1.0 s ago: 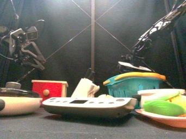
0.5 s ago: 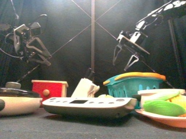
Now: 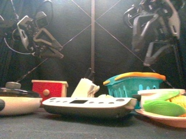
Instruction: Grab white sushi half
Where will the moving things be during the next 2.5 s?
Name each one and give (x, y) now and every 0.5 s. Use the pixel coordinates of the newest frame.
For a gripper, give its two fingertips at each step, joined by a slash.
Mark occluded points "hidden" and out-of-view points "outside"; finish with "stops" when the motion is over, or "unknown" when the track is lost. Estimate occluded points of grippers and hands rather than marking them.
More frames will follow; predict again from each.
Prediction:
left gripper: (62, 48)/(63, 57) (75, 59)/(74, 67) (79, 59)/(78, 68) (83, 60)/(82, 69) (83, 64)/(82, 72) (82, 65)/(81, 73)

